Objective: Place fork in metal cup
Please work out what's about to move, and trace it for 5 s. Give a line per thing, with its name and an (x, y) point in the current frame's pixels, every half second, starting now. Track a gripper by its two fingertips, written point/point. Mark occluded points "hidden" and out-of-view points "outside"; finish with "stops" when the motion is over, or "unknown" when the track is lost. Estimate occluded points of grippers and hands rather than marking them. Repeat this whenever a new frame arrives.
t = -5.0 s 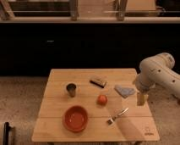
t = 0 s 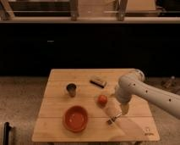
robot's right gripper: (123, 112)/(111, 96) (121, 113)/(109, 97) (119, 114)/(107, 98) (118, 115)/(106, 100) (119, 117)/(107, 101) (119, 116)/(107, 101) (119, 116)/(107, 101) (118, 115)/(107, 102) (118, 115)/(108, 103) (119, 116)/(107, 102) (120, 117)/(107, 103)

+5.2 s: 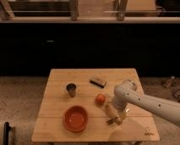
metal fork: (117, 117) (115, 114) (113, 111) (110, 108) (108, 105) (105, 102) (103, 99) (101, 96) (98, 93) (96, 90) (94, 88)
robot's right gripper: (120, 118)/(108, 103) (120, 120)/(108, 104) (119, 118)/(109, 106) (115, 113)/(113, 110) (115, 110)/(114, 108) (114, 105)/(113, 103) (109, 100)/(108, 99) (105, 96)/(104, 94) (101, 92)/(99, 90) (96, 89)/(95, 88) (93, 87)/(91, 86)

